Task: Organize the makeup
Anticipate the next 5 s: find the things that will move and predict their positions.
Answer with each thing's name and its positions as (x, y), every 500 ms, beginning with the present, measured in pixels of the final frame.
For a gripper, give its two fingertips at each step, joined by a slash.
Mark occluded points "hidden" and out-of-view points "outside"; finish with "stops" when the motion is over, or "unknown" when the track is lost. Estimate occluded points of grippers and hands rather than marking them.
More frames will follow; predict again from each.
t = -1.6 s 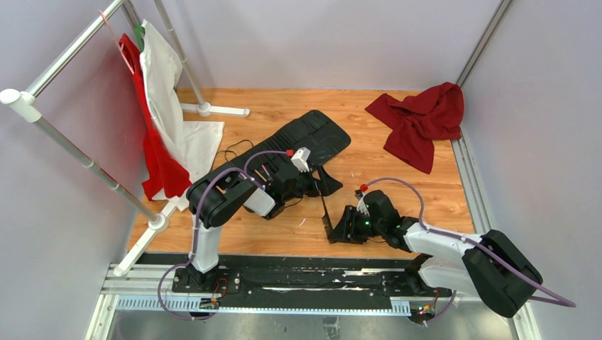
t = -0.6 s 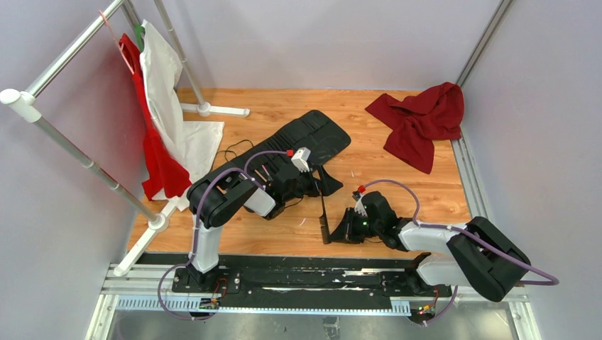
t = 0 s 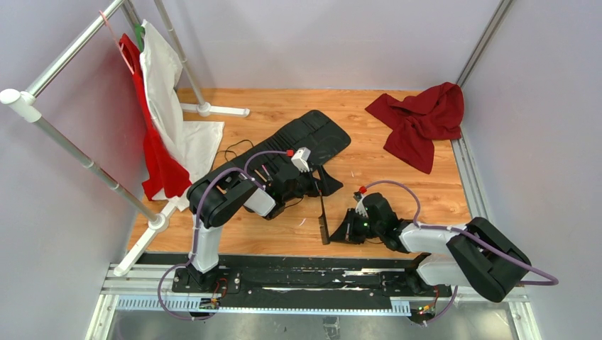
robot's left gripper: (326, 186)/(341, 186) (323, 187)/(340, 187) (302, 191)/(323, 191) (298, 194)/(319, 196) (303, 208)/(324, 212) (310, 213)/(331, 218) (320, 209)/(341, 213) (327, 205)/(347, 209) (308, 185)/(328, 186) (312, 200)/(325, 201) (314, 213)/(322, 213)
robot's right gripper: (330, 239)/(330, 239) (331, 237)/(334, 238) (333, 229)/(339, 229) (339, 226)/(347, 228) (344, 235)/(352, 237) (344, 239)/(352, 242) (339, 237)/(347, 239) (336, 233)/(344, 235) (336, 230)/(346, 232) (334, 227)/(343, 229) (328, 222)/(337, 224)

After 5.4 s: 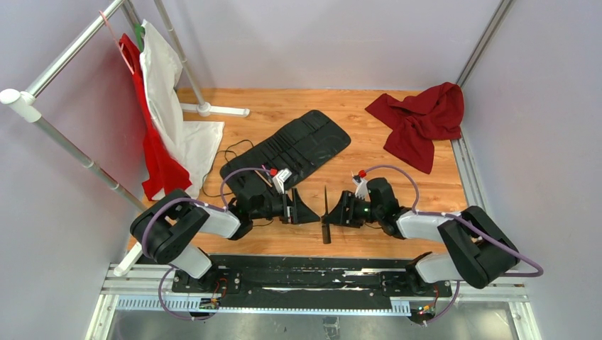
black tail comb: (325, 216) (325, 216) (325, 216) (324, 217) (323, 217) (322, 217) (322, 217) (325, 206) (327, 194) (321, 184) (320, 182)
robot's left gripper: (311, 219)/(320, 219) (315, 229)/(324, 231) (318, 232)/(328, 233) (324, 230)/(334, 232) (326, 229)/(336, 231) (328, 228)/(337, 229) (330, 226)/(339, 228) (332, 219)/(342, 221) (337, 203)/(348, 203) (328, 190)/(341, 189) (315, 169)/(331, 171)
robot's right gripper: (325, 220)/(333, 222) (323, 219)/(331, 221) (321, 218)/(329, 220) (320, 217)/(328, 219) (320, 217)/(327, 219) (319, 216)/(326, 219) (319, 206)/(328, 208) (340, 180)/(350, 183) (353, 188)/(365, 189) (354, 194)/(366, 195) (354, 195)/(366, 195)

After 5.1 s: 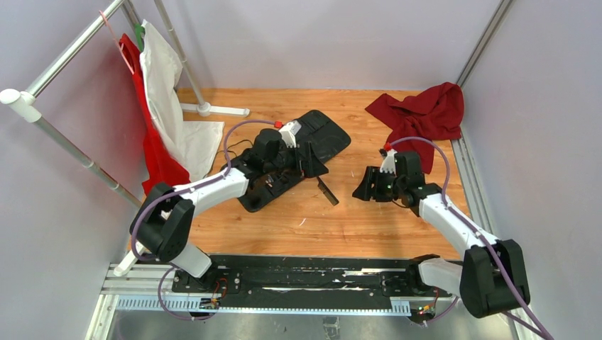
black tail comb: (320, 182) (320, 182) (320, 182) (320, 182) (320, 182) (320, 182) (320, 182) (320, 182) (321, 182) (322, 180) (320, 166)
robot's left gripper: (311, 168)/(328, 170) (293, 160)/(313, 157) (278, 146)/(297, 141) (273, 148)/(291, 143) (270, 148)/(289, 142) stops
robot's right gripper: (354, 194)/(365, 194) (336, 177)/(347, 174) (326, 170)/(337, 165) (318, 172)/(327, 166) (313, 177)/(321, 171) (313, 178)/(320, 173) (313, 178)/(318, 174) (314, 177)/(318, 174) (316, 175)/(317, 174) (319, 178)/(320, 178) (321, 176)/(322, 176)

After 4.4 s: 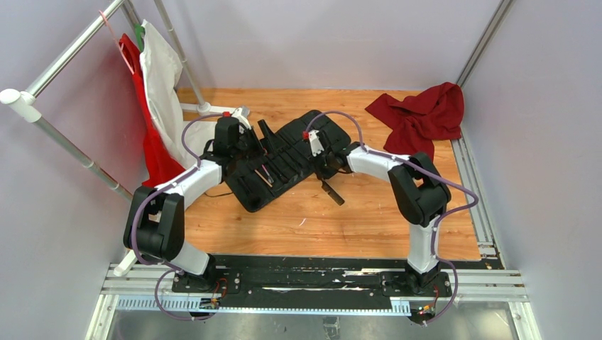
black tail comb: (323, 183) (321, 169) (319, 154) (320, 154) (321, 155) (327, 160) (336, 167) (339, 171) (342, 175) (340, 182) (338, 190)
black makeup brush roll: (285, 160) (285, 160) (285, 160) (285, 160) (285, 160) (285, 160) (286, 160) (287, 162) (288, 164) (290, 171) (293, 178)
robot's left gripper: (267, 149)/(285, 142) (267, 149)/(285, 142) (263, 147)/(282, 140) (264, 147)/(283, 139) (266, 143)/(284, 134) (270, 127)/(288, 118) (274, 122)/(292, 112) (283, 122)/(300, 113) (292, 125)/(309, 117) (297, 136)/(315, 129) (296, 140)/(315, 133)
robot's right gripper: (318, 176)/(318, 176) (321, 178)/(321, 177) (310, 145)/(311, 145) (313, 146)/(314, 146) (315, 150)/(315, 150) (319, 160)/(319, 159) (328, 159)/(329, 159) (333, 163)/(333, 163) (334, 165)/(334, 165) (338, 172)/(339, 172) (331, 182)/(332, 182)

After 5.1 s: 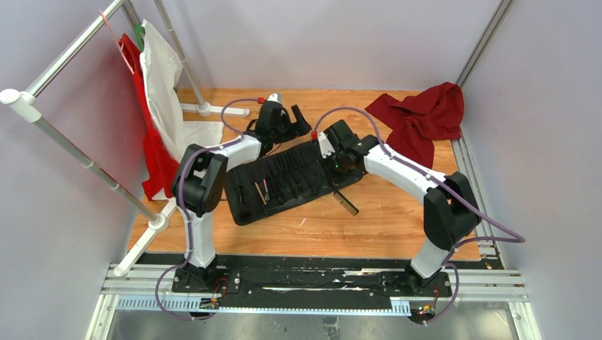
black tail comb: (337, 193) (328, 189) (321, 185) (323, 186) (323, 184) (320, 181) (316, 178) (313, 175) (309, 171) (305, 168) (301, 166)
robot's left gripper: (292, 133)/(311, 126) (270, 138)/(291, 130) (267, 138)/(288, 130) (265, 139)/(286, 131) (263, 139)/(284, 131) (263, 139)/(284, 131) (262, 141)/(283, 132) (263, 143)/(283, 135) (265, 147)/(285, 139) stops
robot's right gripper: (329, 184)/(329, 184) (321, 185)/(321, 185) (316, 181)/(317, 180) (319, 182)/(319, 182) (319, 180)/(319, 179) (316, 176)/(316, 176) (313, 174)/(313, 173) (310, 171)/(311, 171) (306, 166)/(306, 166) (304, 165)/(305, 164) (299, 159)/(301, 158)

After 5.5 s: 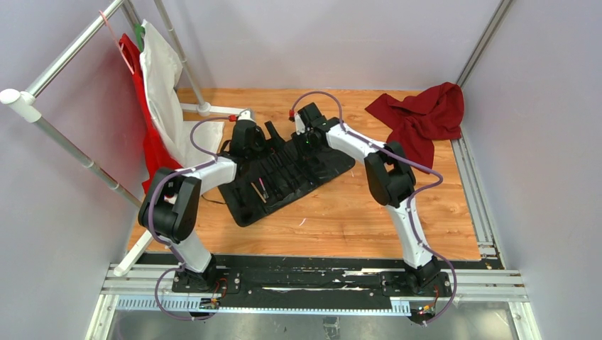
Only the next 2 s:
robot's left gripper: (265, 149)/(285, 141) (263, 148)/(283, 141) (255, 144)/(277, 136) (237, 135)/(261, 128) (210, 135)/(237, 128)
robot's right gripper: (300, 159)/(304, 158) (305, 156)/(309, 154) (324, 138)/(341, 133) (357, 140)/(379, 138) (383, 141)/(407, 141)

